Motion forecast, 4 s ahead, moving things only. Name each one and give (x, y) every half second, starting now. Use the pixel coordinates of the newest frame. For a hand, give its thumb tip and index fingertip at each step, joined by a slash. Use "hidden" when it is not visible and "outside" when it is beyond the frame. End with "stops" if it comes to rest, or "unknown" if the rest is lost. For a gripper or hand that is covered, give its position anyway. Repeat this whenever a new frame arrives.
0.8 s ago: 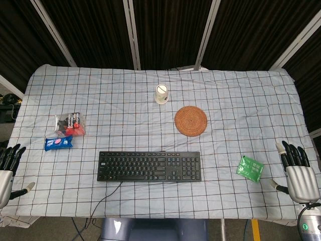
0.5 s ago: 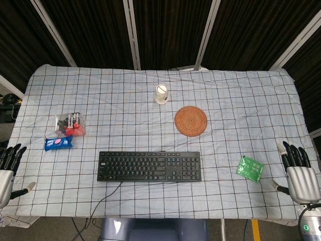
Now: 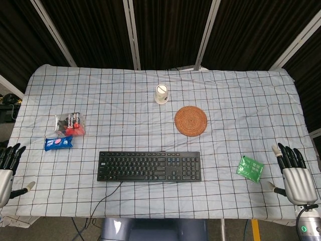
right robot hand: (268, 183)/(273, 146) (241, 194)/(238, 161) (221, 199)/(209, 171) (208, 192)/(199, 176) (207, 193)/(197, 176) (206, 194)/(197, 176) (206, 194)/(196, 176) (211, 185)/(201, 167) (218, 173)/(209, 153)

